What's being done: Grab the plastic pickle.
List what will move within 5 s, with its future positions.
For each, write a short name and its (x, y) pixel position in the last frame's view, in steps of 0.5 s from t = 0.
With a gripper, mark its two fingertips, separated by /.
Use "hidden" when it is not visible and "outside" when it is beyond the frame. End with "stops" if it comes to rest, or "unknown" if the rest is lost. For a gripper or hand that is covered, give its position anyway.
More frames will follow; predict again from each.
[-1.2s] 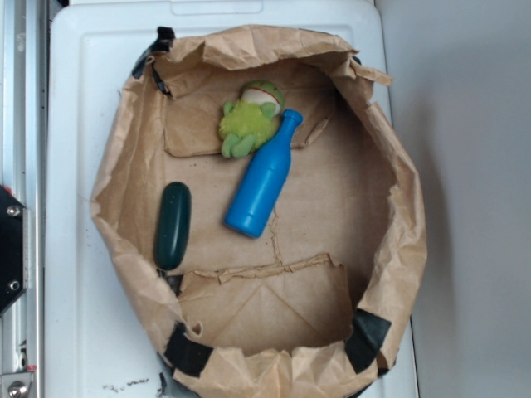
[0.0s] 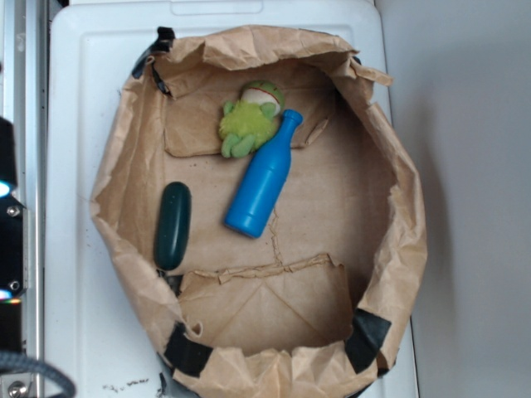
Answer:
brown paper bag: (260, 212) (260, 212) (260, 212) (260, 212) (260, 212) (260, 212) (260, 212) (254, 220) (249, 227) (250, 227) (257, 221)
black robot gripper: outside outside (133, 203)/(195, 274) (135, 158)/(198, 222) (181, 154)/(244, 216) (283, 157)/(345, 217) (250, 163)/(313, 222) (153, 176)/(216, 231) (83, 185)/(145, 236) (94, 180)/(156, 232) (183, 182)/(242, 236)

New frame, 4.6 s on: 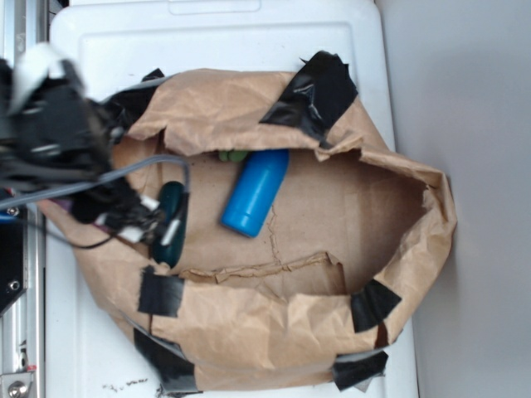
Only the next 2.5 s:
dark green plastic pickle: (173, 226) (173, 226) (173, 226) (173, 226) (161, 219) (149, 213)
black robot gripper: (98, 178)/(159, 231) (183, 183)/(242, 237) (183, 188)/(239, 240) (176, 195)/(231, 243) (156, 199)/(198, 234) (141, 201)/(172, 224)

